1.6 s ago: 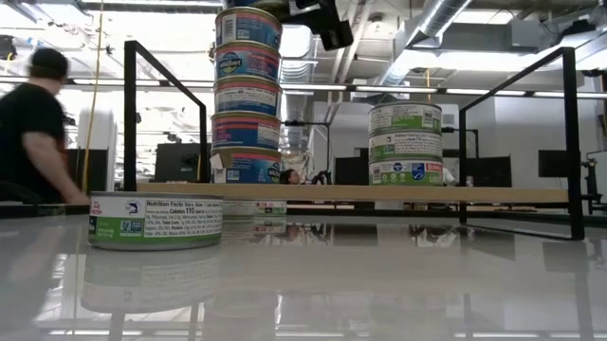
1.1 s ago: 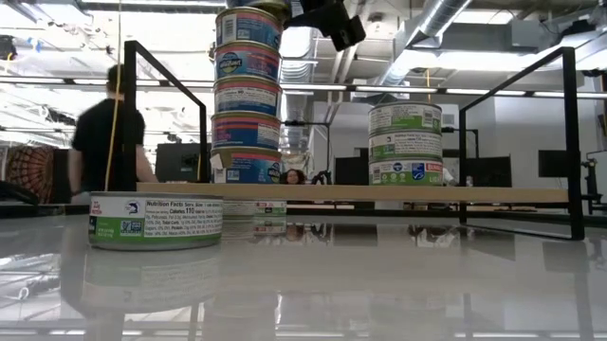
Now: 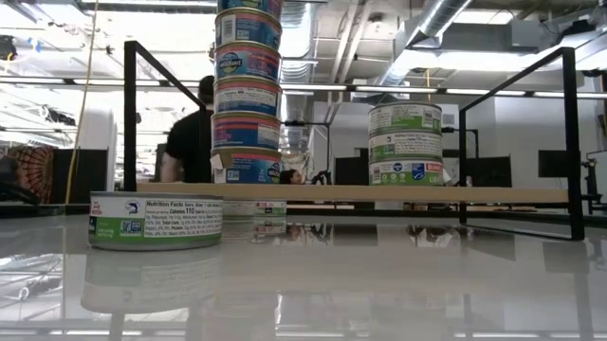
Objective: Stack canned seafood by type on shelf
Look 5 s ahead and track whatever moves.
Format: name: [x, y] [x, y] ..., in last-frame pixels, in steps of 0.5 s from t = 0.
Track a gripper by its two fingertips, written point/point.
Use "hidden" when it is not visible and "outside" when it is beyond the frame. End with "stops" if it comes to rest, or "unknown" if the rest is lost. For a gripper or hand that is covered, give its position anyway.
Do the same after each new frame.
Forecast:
robot's left gripper: outside outside outside outside outside outside [121, 98]/outside [133, 139]/[40, 141] [118, 144]/[10, 143] [141, 156]/[63, 173] [146, 172]/[99, 191]
robot's right gripper: outside/[382, 5] outside [225, 7]/[275, 49] outside outside/[201, 33] outside outside outside outside outside outside

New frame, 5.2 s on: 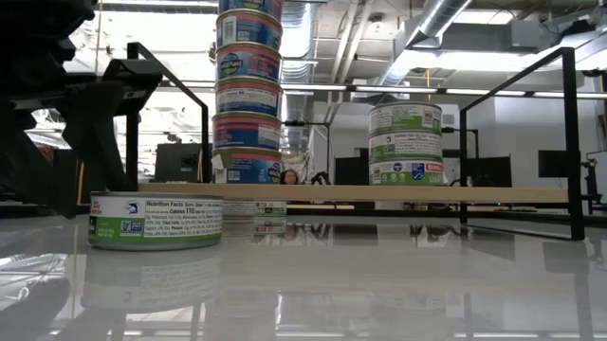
green and white tuna can: [156, 221] [129, 194] [110, 178] [99, 179] [126, 181] [139, 182] [134, 182] [148, 183] [168, 175] [258, 74] [352, 31]
robot's left gripper: [136, 186]/[98, 200] [84, 206]/[83, 206] [50, 216]/[50, 216] outside outside [91, 188]/[110, 145] [123, 168]/[156, 138] [120, 167]/[155, 179] [150, 168]/[163, 177] [217, 47]/[218, 47] [327, 29]/[323, 45]

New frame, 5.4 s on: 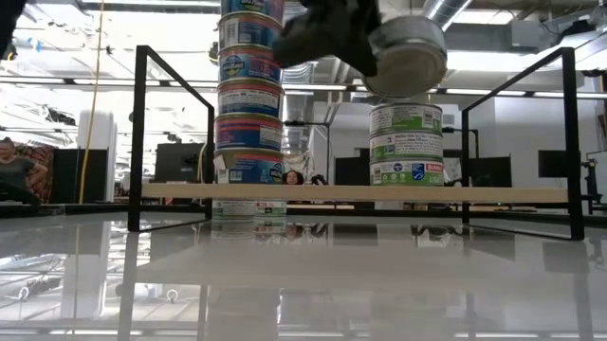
green and white tuna can: [404, 57] [404, 81] [404, 86] [406, 90] stops
robot's left gripper: [378, 46]/[373, 63] [379, 74]/[373, 89] [382, 69]/[373, 96] [383, 60]/[375, 94] [383, 43]/[381, 71] [405, 53]/[416, 71] [407, 46]/[421, 62] outside outside [254, 25]/[264, 13] [251, 58]/[261, 46]
robot's right gripper: outside outside outside outside outside outside outside outside outside outside [404, 6]/outside

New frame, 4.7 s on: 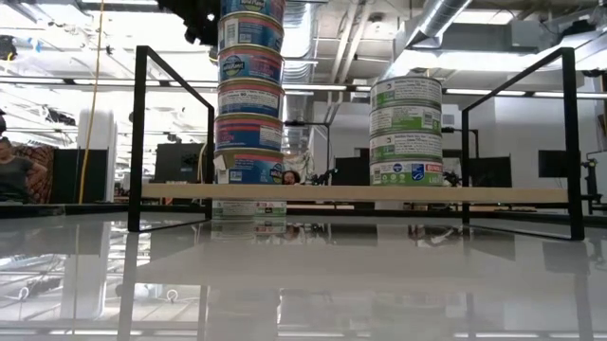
robot's left gripper: [245, 48]/[257, 39] [249, 67]/[258, 56] [262, 101]/[271, 96] [257, 141]/[265, 134] [260, 169]/[268, 161] [260, 169]/[268, 161] [252, 176]/[264, 172] [252, 191]/[263, 190] [240, 206]/[250, 200] [241, 213]/[246, 210] [232, 217]/[233, 216]
robot's right gripper: outside [409, 25]/[432, 11] [383, 79]/[397, 68] [345, 86]/[356, 88] [348, 100]/[357, 99] [356, 102]/[363, 106] [384, 118]/[391, 123] [376, 106]/[381, 113] stops

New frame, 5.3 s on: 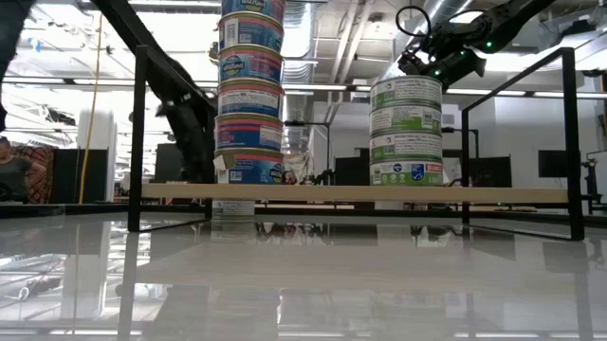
robot's left gripper: [220, 204]/[220, 204] [222, 160]/[224, 160] [232, 142]/[234, 150] [233, 158]/[237, 159] [223, 137]/[228, 135] [225, 139]/[230, 138] [211, 146]/[218, 147] [210, 147]/[216, 148] [210, 145]/[217, 147] [213, 152]/[217, 154] [232, 154]/[234, 157]
robot's right gripper: [377, 105]/[382, 112] [374, 102]/[379, 109] [370, 101]/[374, 109] [340, 89]/[344, 95] [292, 118]/[301, 123] [266, 141]/[277, 147] [245, 152]/[258, 156] [254, 159]/[267, 161] [262, 162]/[273, 164] [285, 144]/[293, 146] [313, 120]/[318, 125]

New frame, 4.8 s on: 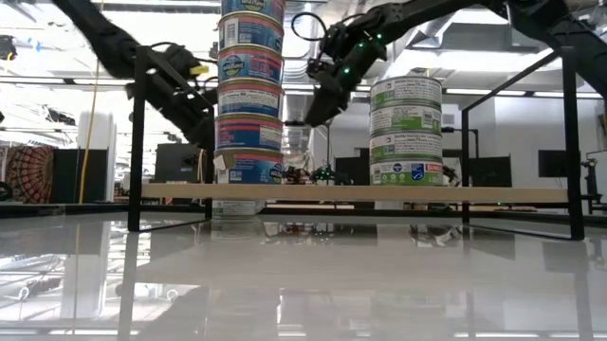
green and white tuna can: [245, 196] [248, 196] [245, 196] [246, 196] [248, 196] [245, 195] hidden [284, 81] [305, 59] [324, 41] [335, 31]
robot's left gripper: [228, 153]/[230, 156] [243, 154]/[245, 157] [249, 166]/[245, 168] [252, 183]/[247, 184] [253, 187]/[248, 188] [247, 186]/[244, 186] [265, 138]/[263, 138] [282, 77]/[279, 74] [307, 49]/[307, 43] [315, 40]/[315, 33] [320, 33]/[320, 25]
robot's right gripper: [304, 119]/[311, 123] [311, 118]/[314, 124] [314, 113]/[316, 119] [312, 105]/[311, 113] [311, 103]/[310, 112] [313, 103]/[311, 114] [332, 93]/[331, 105] [344, 99]/[345, 111] [338, 50]/[336, 63] [325, 34]/[326, 46] [328, 29]/[329, 37]

